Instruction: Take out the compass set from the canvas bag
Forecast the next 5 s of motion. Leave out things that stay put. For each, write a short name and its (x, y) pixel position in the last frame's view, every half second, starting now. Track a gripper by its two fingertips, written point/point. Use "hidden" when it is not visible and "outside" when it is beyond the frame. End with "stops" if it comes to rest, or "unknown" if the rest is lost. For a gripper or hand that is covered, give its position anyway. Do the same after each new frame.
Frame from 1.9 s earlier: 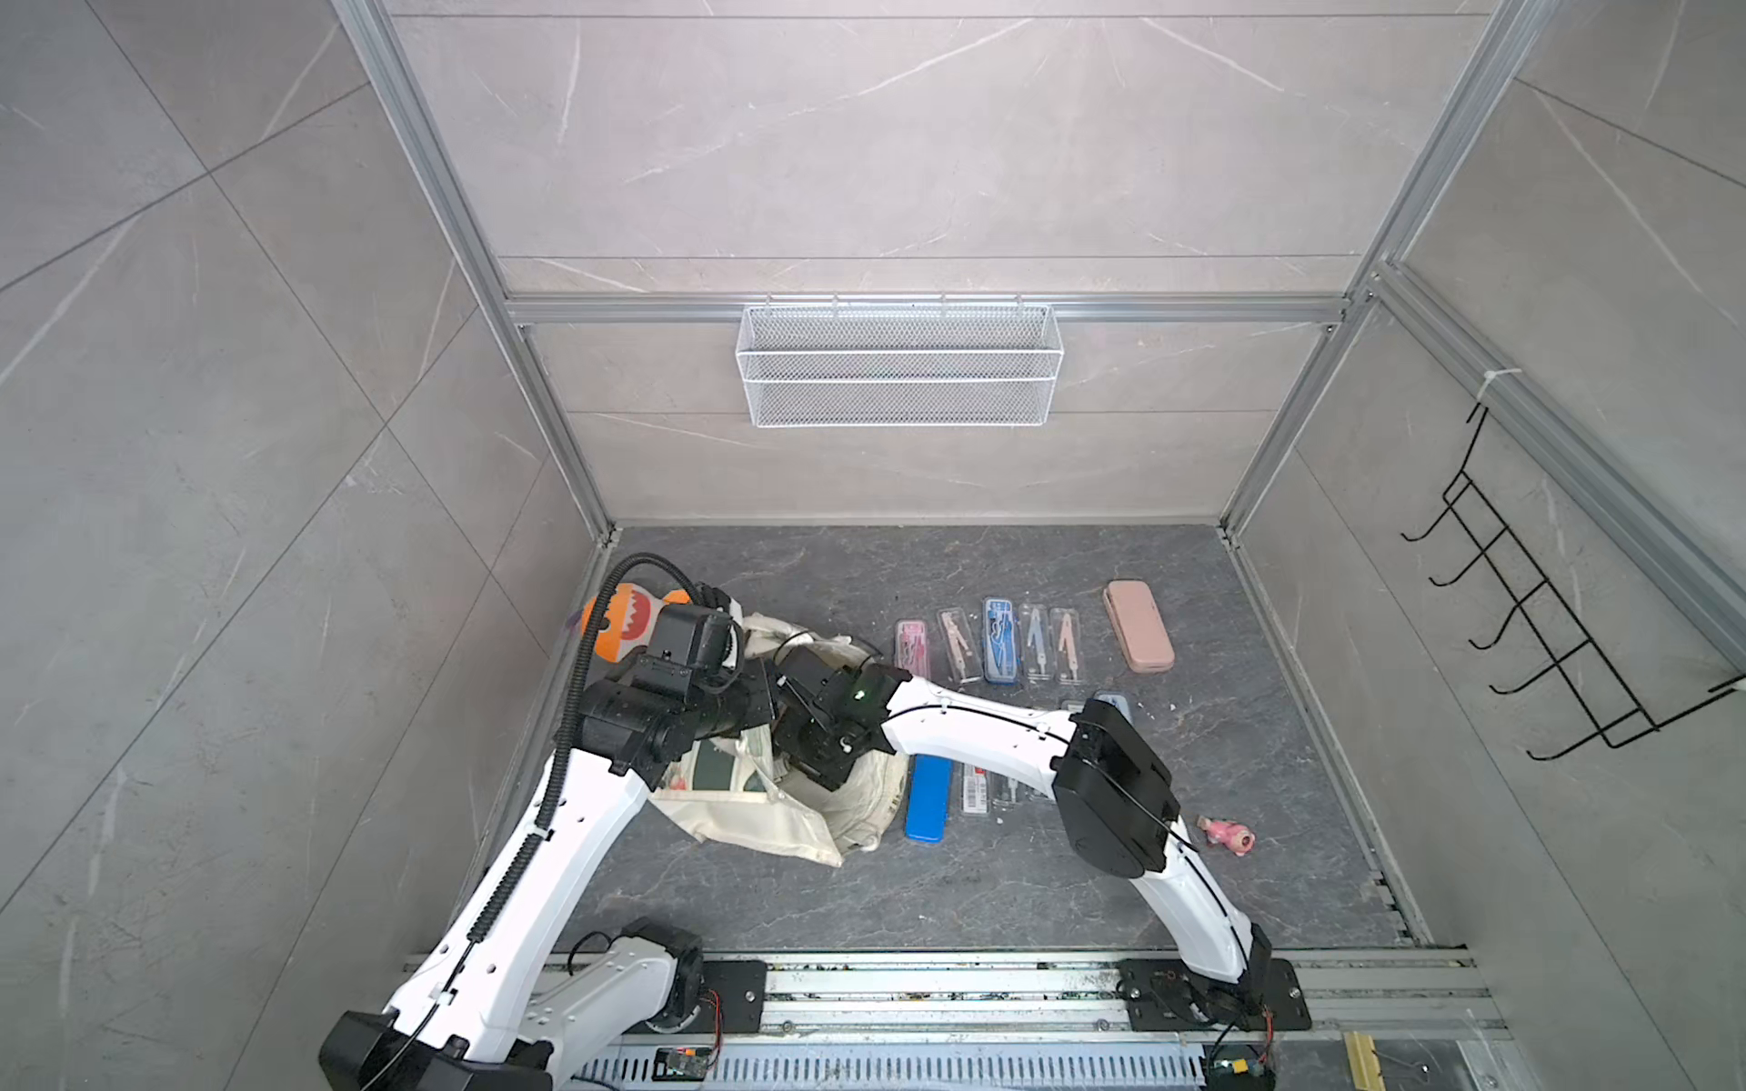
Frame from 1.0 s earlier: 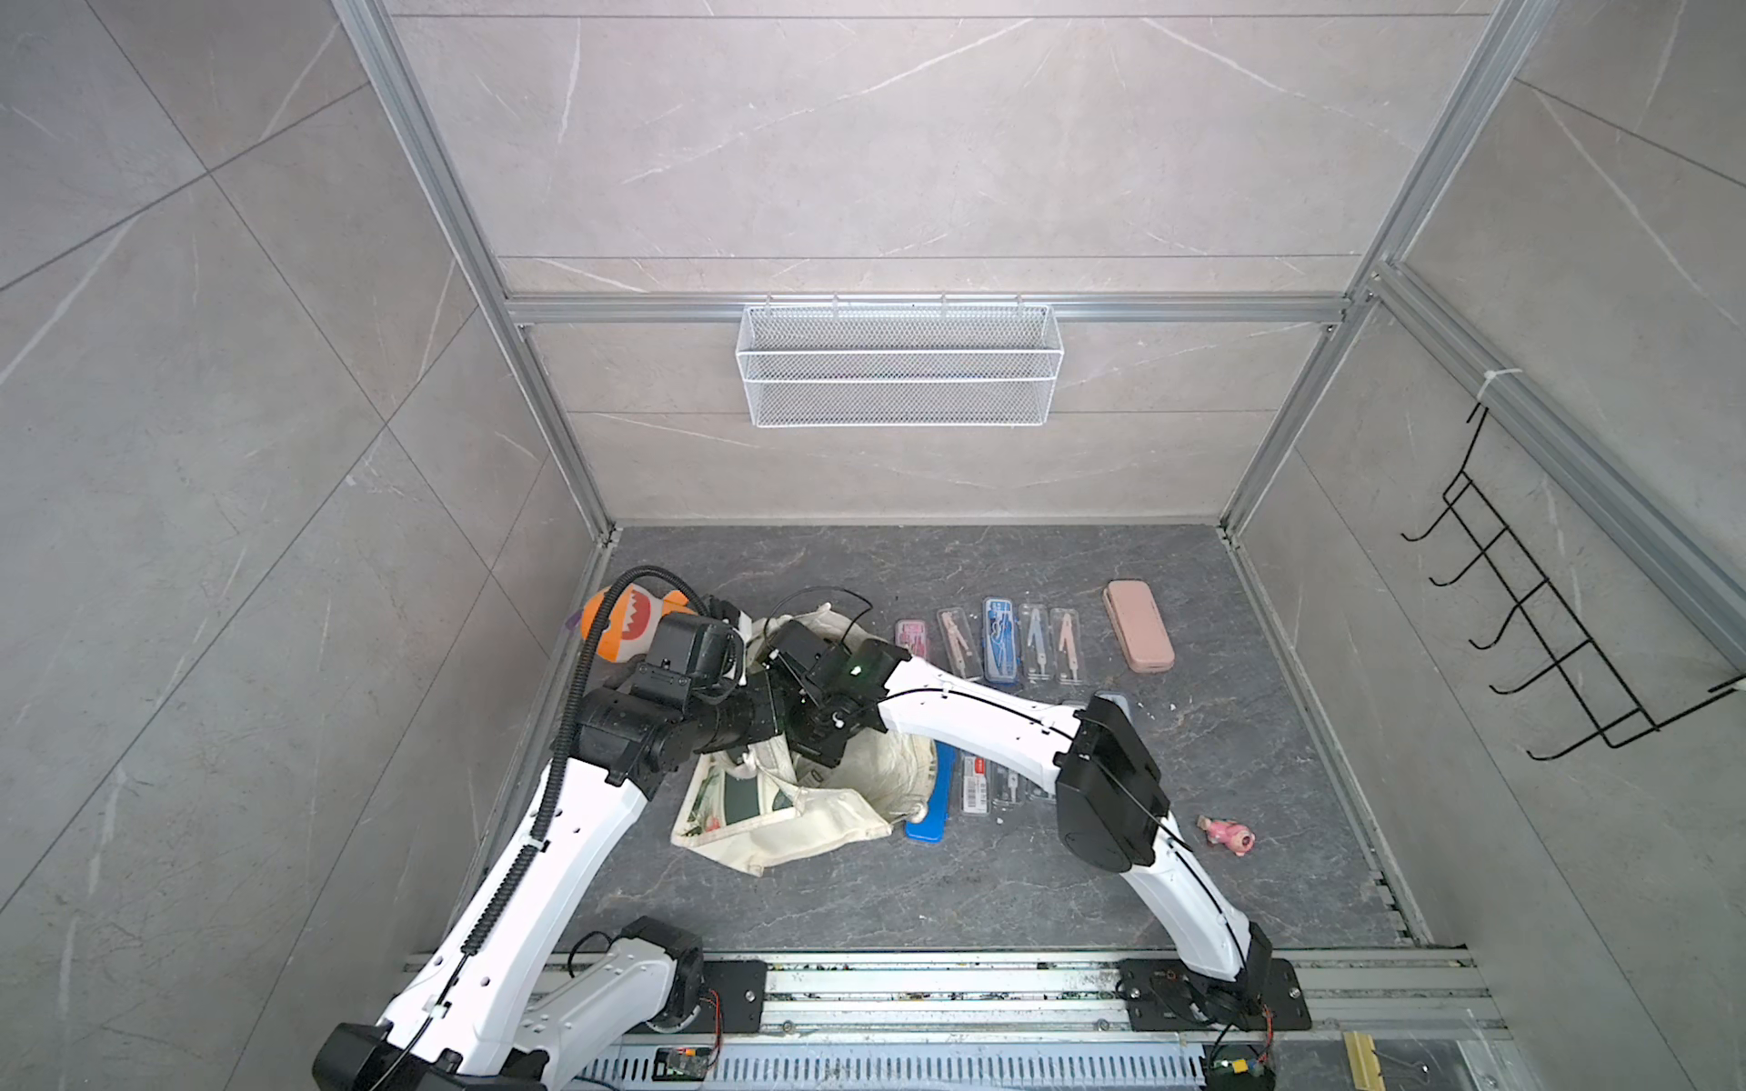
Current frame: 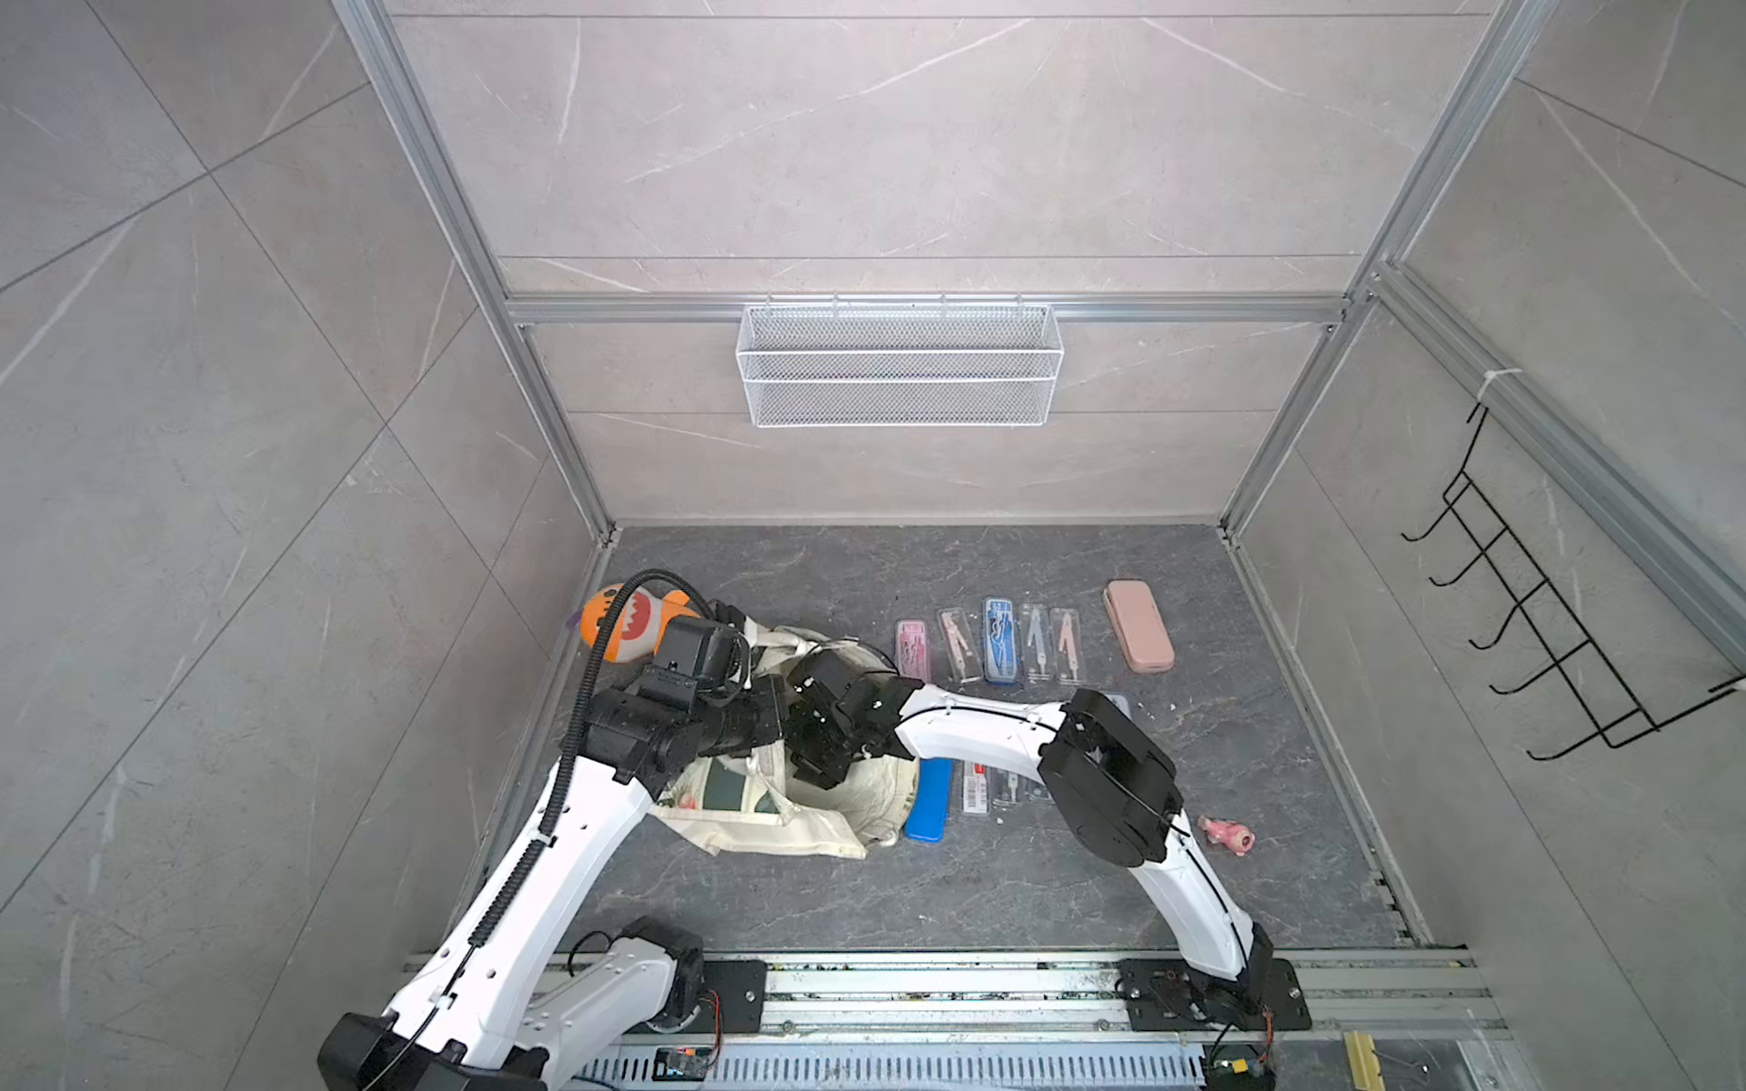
cream canvas bag: (788, 745) (788, 747) (788, 747) (792, 745) (793, 745) (788, 747) (780, 747) (764, 731) (728, 715) stops
solid blue case: hidden hidden hidden hidden hidden hidden hidden (723, 756) hidden (715, 709) (722, 709)
robot's left gripper: (785, 712)/(787, 712) (786, 712)/(788, 711) (785, 713)/(787, 712) (783, 707)/(785, 707) (777, 715)/(779, 714) (776, 713)/(778, 713) (758, 701)/(773, 697) (694, 713)/(734, 704) (643, 758)/(700, 738) (625, 760)/(682, 731) (687, 736)/(692, 733)
robot's right gripper: (762, 751)/(794, 774) (741, 739)/(762, 756) (752, 743)/(756, 746) (791, 730)/(794, 732) (843, 701)/(848, 704) (827, 784)/(836, 783) (766, 811)/(778, 811) (690, 746)/(703, 749) (695, 764)/(708, 767) (717, 776)/(730, 778) (737, 769)/(750, 768)

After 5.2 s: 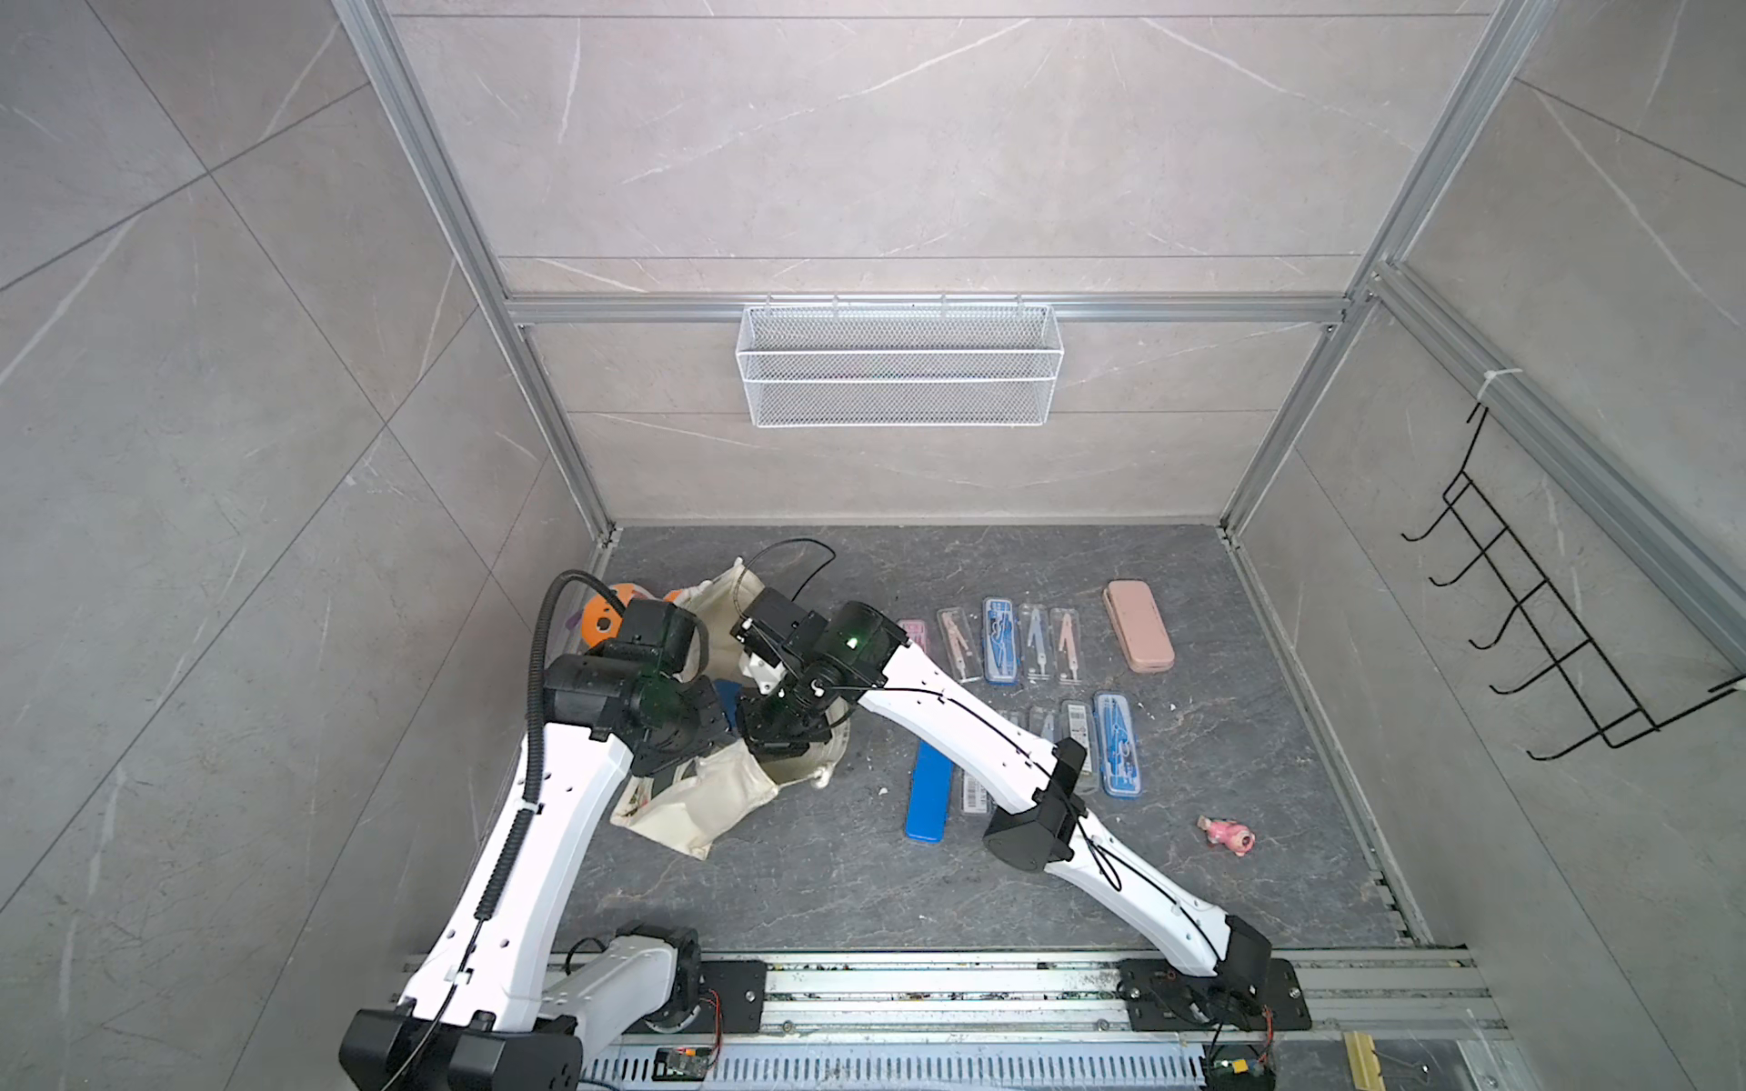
cream canvas bag: (731, 709) (764, 703) (796, 697) (817, 690) (822, 685) (822, 692) (820, 706) (835, 716) (854, 734) (862, 754) (863, 766)
clear compass case with white label: hidden hidden hidden (771, 701) (774, 692) (777, 694) (780, 706) (803, 719) (821, 726) hidden hidden
solid blue case: (726, 709) (750, 696) (774, 682) (790, 668) (797, 659) (799, 662) (800, 673) (822, 682) (837, 692) (843, 704) (845, 713)
robot's left gripper: (700, 740)/(706, 737) (730, 735)/(736, 733) (741, 705)/(747, 704) (748, 662)/(753, 661) (756, 661)/(762, 660) (763, 656)/(768, 656) (760, 677)/(766, 675) (779, 689)/(785, 688) (803, 710)/(808, 710) (794, 737)/(800, 737) (801, 747)/(807, 747)
robot's right gripper: (741, 760)/(753, 759) (788, 686)/(806, 688) (828, 633)/(867, 636) (896, 628)/(941, 630) (1022, 678)/(1067, 690) (1021, 607)/(1071, 626) (1007, 617)/(1052, 641) (845, 730)/(879, 731) (828, 753)/(859, 765) (823, 740)/(859, 772) (810, 734)/(844, 773)

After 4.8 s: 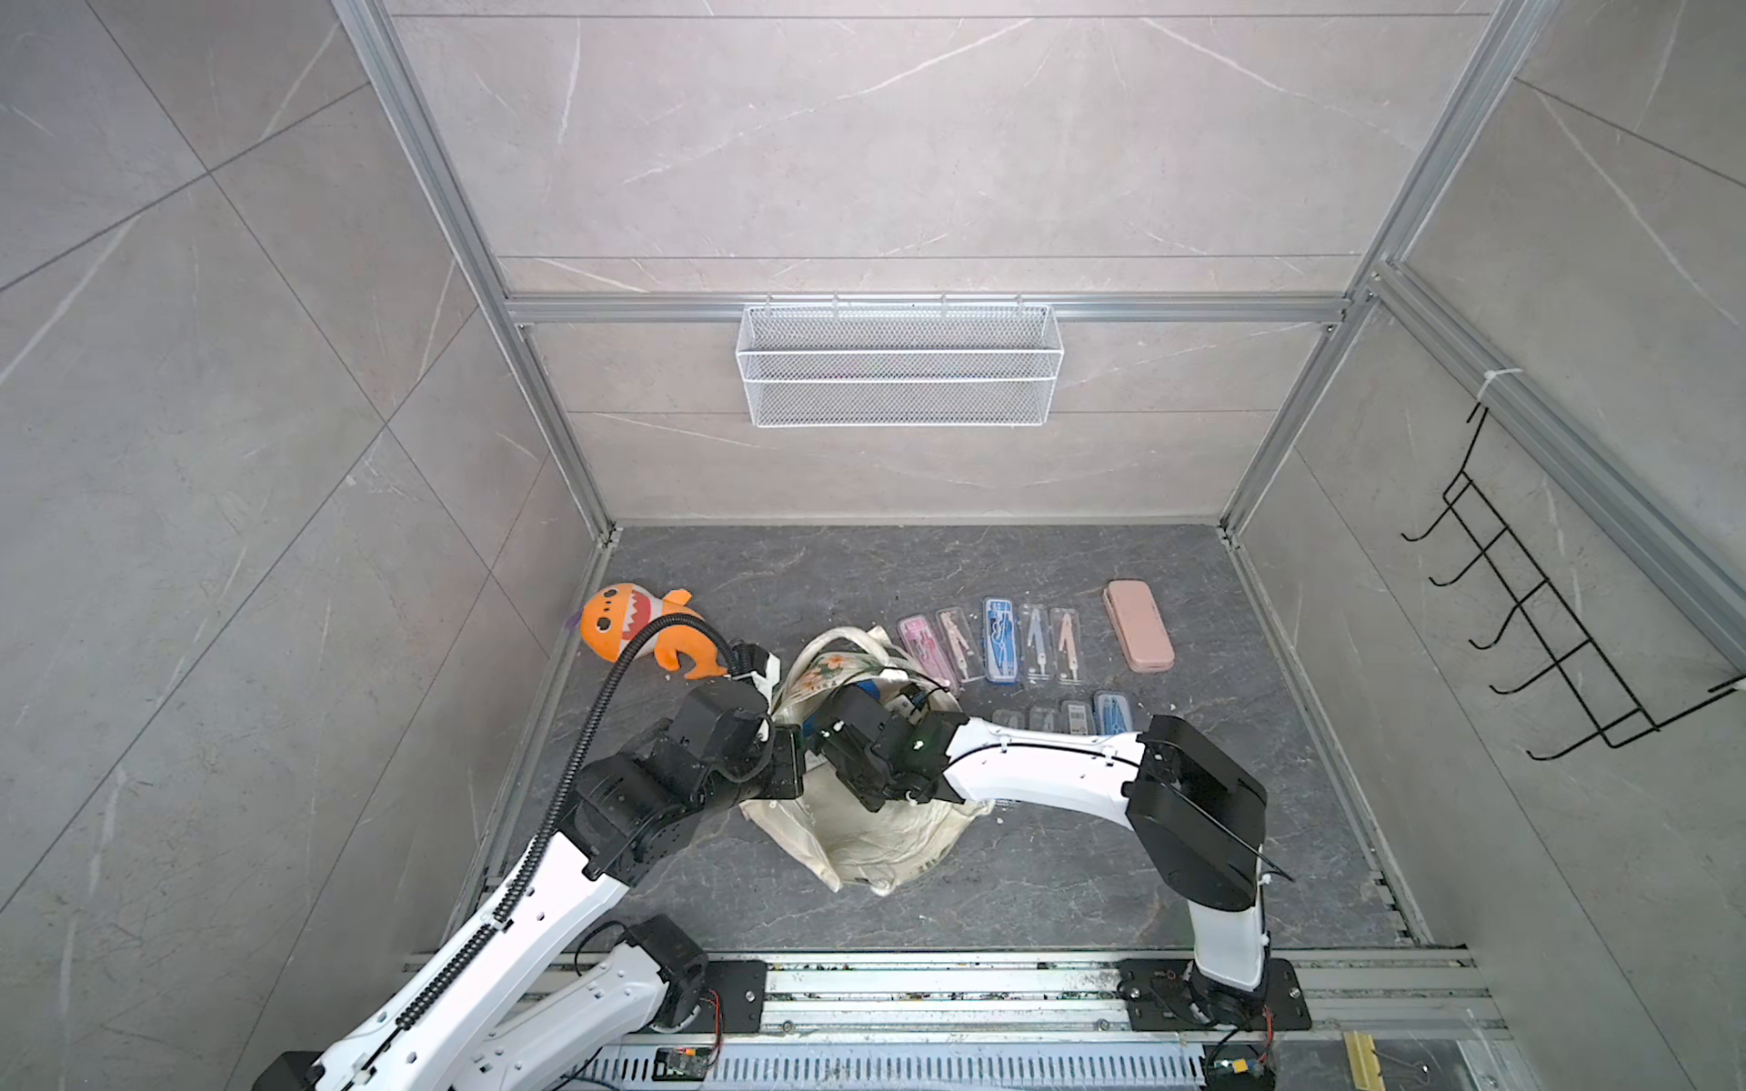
clear compass case with white label: hidden hidden hidden hidden (892, 805) (986, 807) (1050, 824) (1087, 842) stops
solid blue case: (846, 712) (845, 714) (843, 717) (816, 712) (804, 694) (798, 690) (794, 693) (792, 696) (799, 698) stops
robot's left gripper: (799, 745)/(805, 745) (804, 751)/(809, 751) (797, 754)/(803, 754) (774, 743)/(780, 743) (762, 729)/(768, 728) (757, 728)/(763, 727) (756, 727)/(762, 727) (754, 727)/(760, 726) (757, 729)/(764, 728) stops
robot's right gripper: (817, 738)/(853, 776) (800, 736)/(829, 775) (797, 746)/(817, 775) (792, 751)/(818, 770) (856, 769)/(887, 777) (977, 746)/(1008, 754) (1065, 806)/(1089, 831) (1098, 815)/(1114, 850) (1088, 765)/(1114, 811) (945, 740)/(982, 750) (822, 781)/(857, 778)

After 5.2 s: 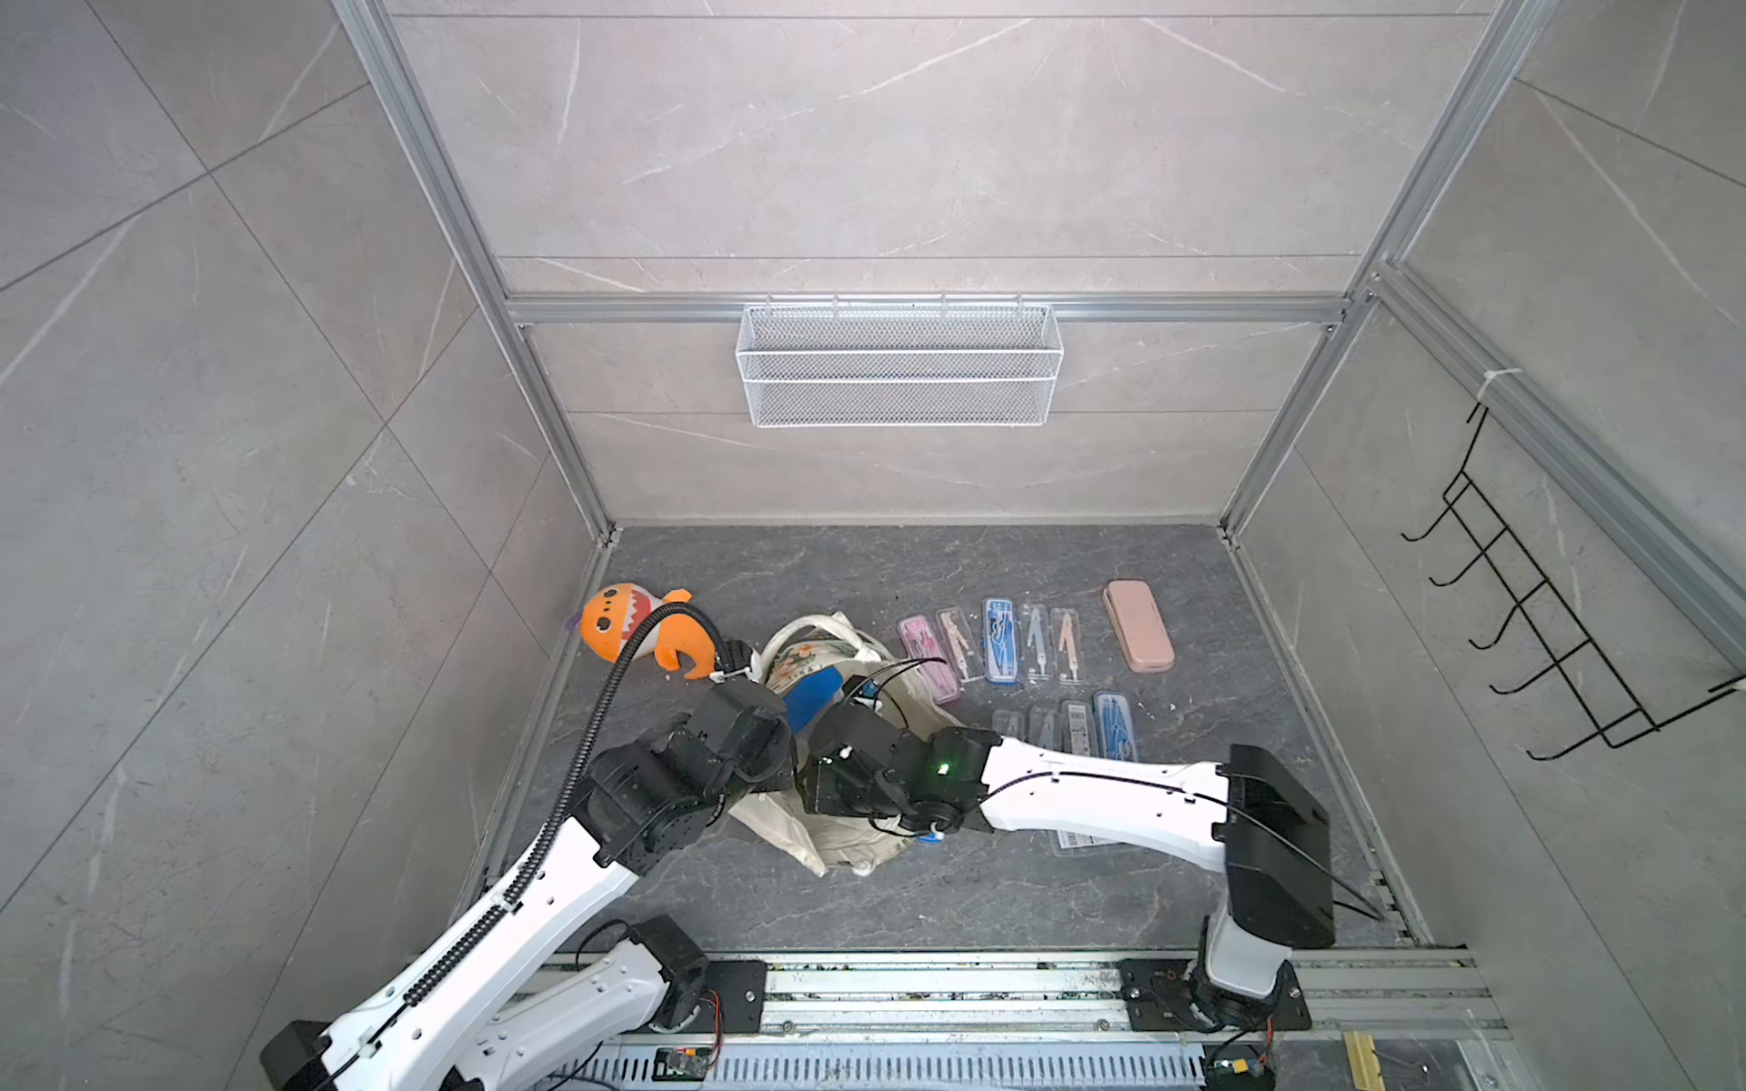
robot's left gripper: (771, 737)/(777, 736) (785, 749)/(791, 749) (793, 761)/(799, 761) (791, 766)/(797, 766) (791, 767)/(796, 767) (792, 766)/(798, 765) (795, 763)/(802, 762) (803, 753)/(809, 753) stops
robot's right gripper: (798, 782)/(832, 785) (811, 758)/(842, 780) (816, 738)/(846, 775) (814, 730)/(836, 767) (795, 706)/(813, 741) (797, 703)/(818, 740) (795, 705)/(824, 736) (810, 689)/(837, 717) (849, 715)/(877, 743) (835, 715)/(864, 743) (814, 712)/(828, 727)

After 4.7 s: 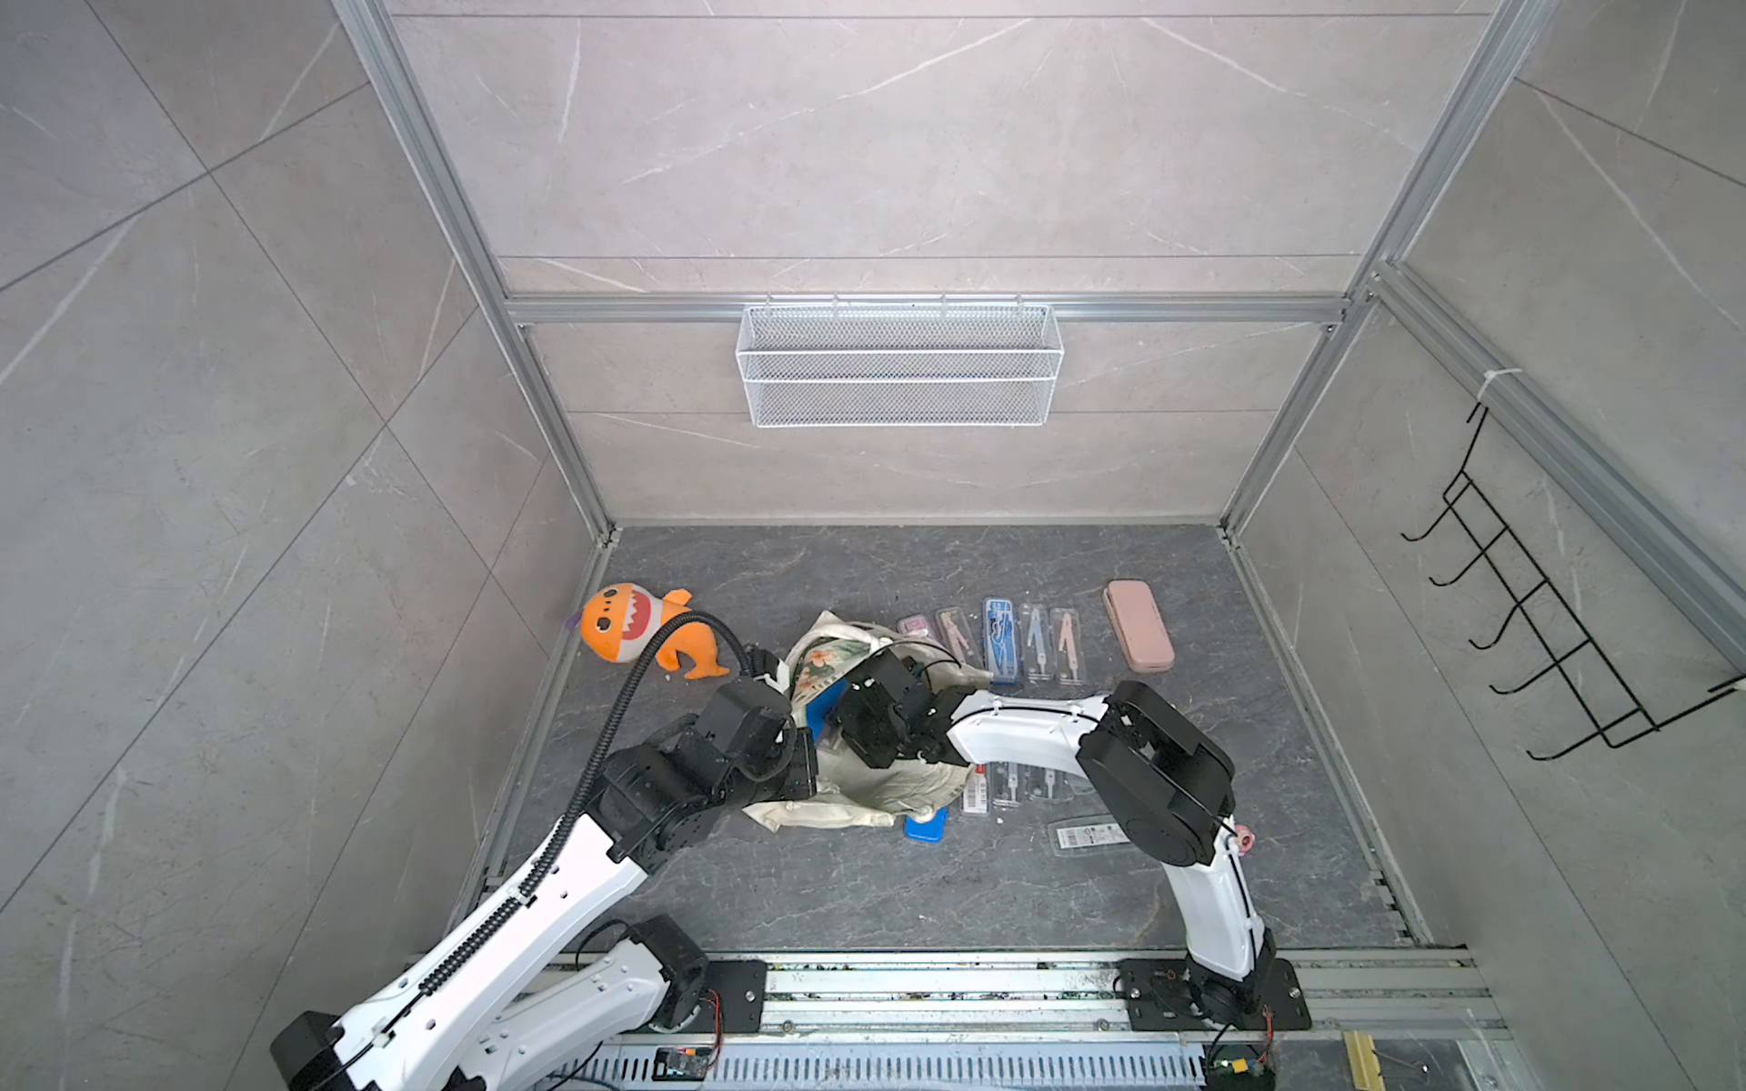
cream canvas bag: (865, 728) (867, 730) (865, 727) (855, 716) (834, 709) (794, 714) (772, 715) (781, 724) (799, 732) (809, 735) (811, 738)
clear case with pink compass: hidden hidden hidden (881, 674) (923, 694) (947, 748) (912, 756) (902, 765) (908, 777) hidden hidden
solid blue case: (824, 712) (822, 719) (819, 718) (810, 709) (796, 702) (740, 708) (722, 716) (737, 721) (756, 724) stops
robot's left gripper: (808, 754)/(813, 754) (805, 753)/(810, 752) (799, 749)/(804, 749) (787, 748)/(793, 747) (764, 749)/(770, 748) (708, 755)/(714, 752) (692, 757)/(697, 754) (707, 756)/(713, 753) (731, 753)/(737, 750) (741, 756)/(746, 754) (749, 758)/(754, 755)
robot's right gripper: (825, 716)/(849, 741) (811, 707)/(820, 718) (818, 689)/(825, 696) (843, 703)/(850, 710) (901, 739)/(909, 742) (944, 795)/(952, 797) (900, 802)/(910, 805) (880, 795)/(889, 800) (900, 803)/(910, 808) (918, 783)/(944, 794) (837, 760)/(867, 760)

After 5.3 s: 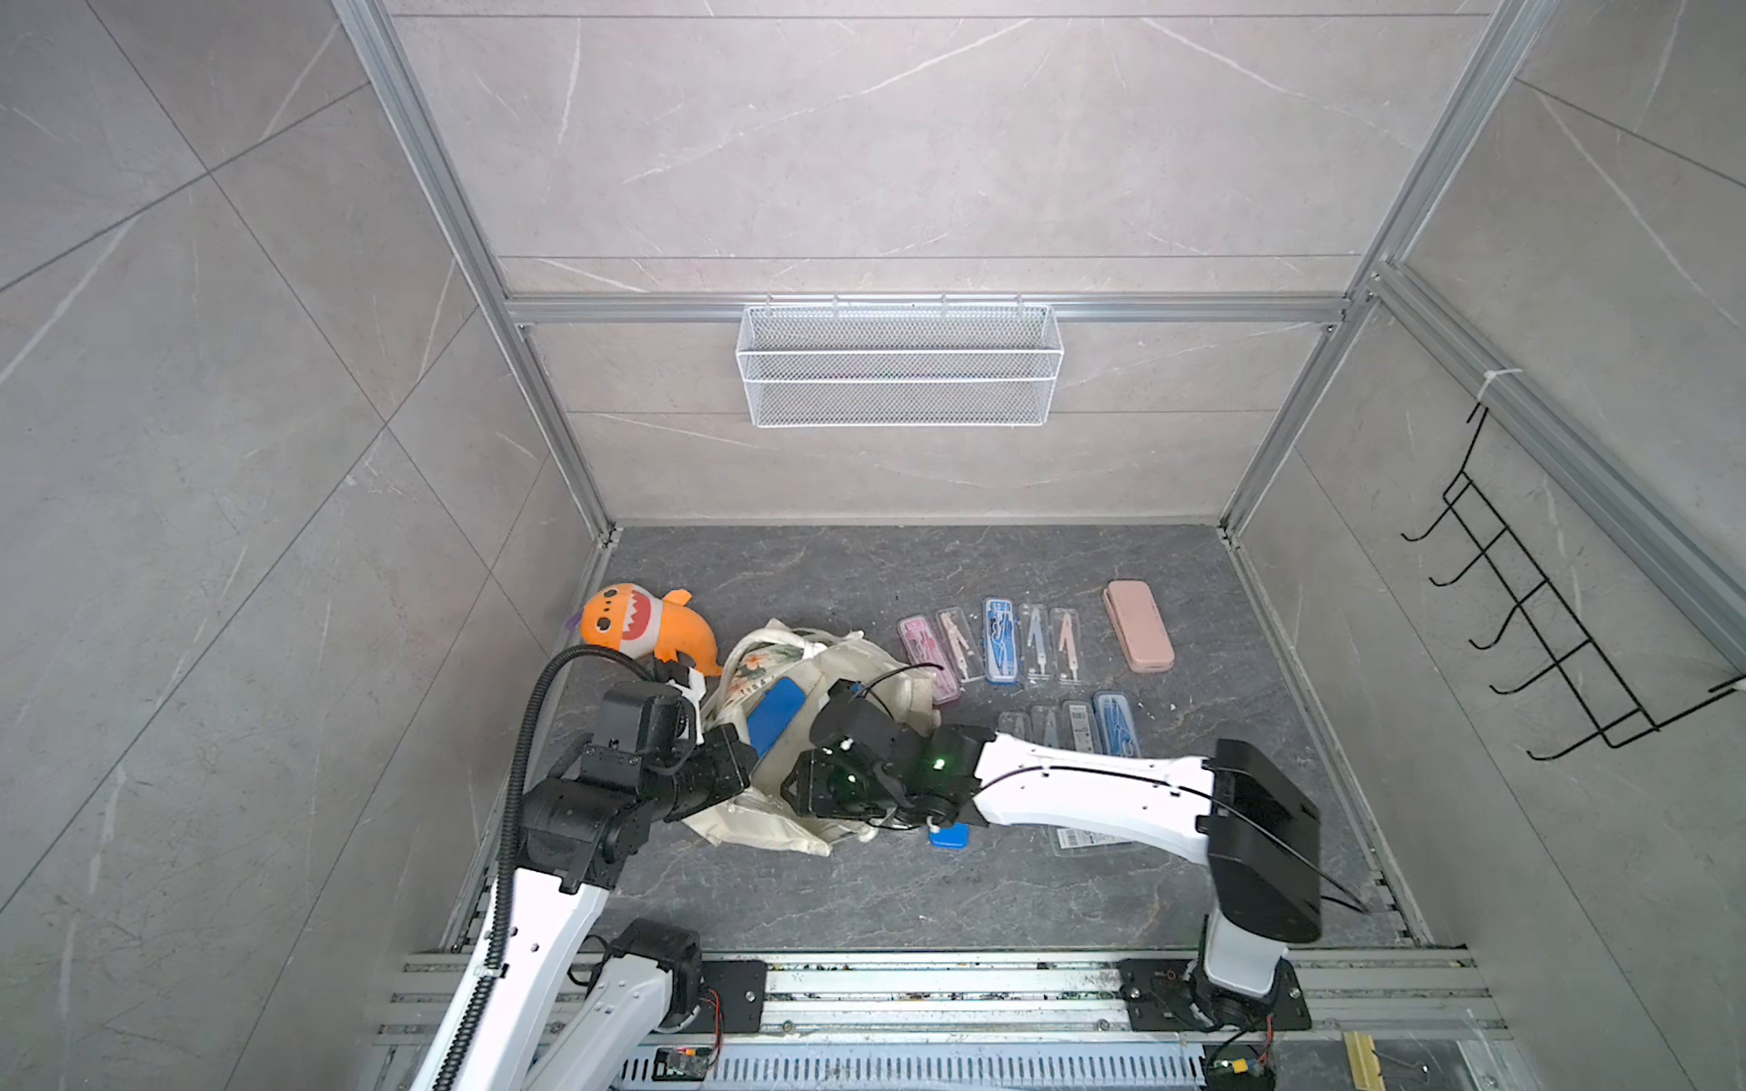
cream canvas bag: (813, 739) (820, 751) (829, 761) (821, 756) (810, 747) (803, 743) (812, 721) (825, 695) (838, 668) stops
solid blue case: (769, 723) (783, 748) (791, 747) hidden (772, 717) (796, 710) (868, 745) (949, 790) (1031, 835) (1029, 873) (1007, 867)
robot's left gripper: (750, 758)/(756, 756) (761, 762)/(766, 759) (776, 767)/(781, 766) (775, 765)/(779, 763) (757, 760)/(762, 758) (746, 761)/(751, 758) (743, 755)/(748, 752) (752, 723)/(757, 720) (785, 677)/(788, 673) stops
robot's right gripper: (782, 791)/(813, 794) (766, 743)/(800, 767) (772, 735)/(804, 763) (744, 718)/(771, 738) (739, 720)/(766, 737) (772, 721)/(798, 737) (806, 690)/(833, 704) (934, 695)/(961, 709) (1005, 844)/(1040, 859) (1003, 881)/(1039, 899) (981, 872)/(1011, 897)

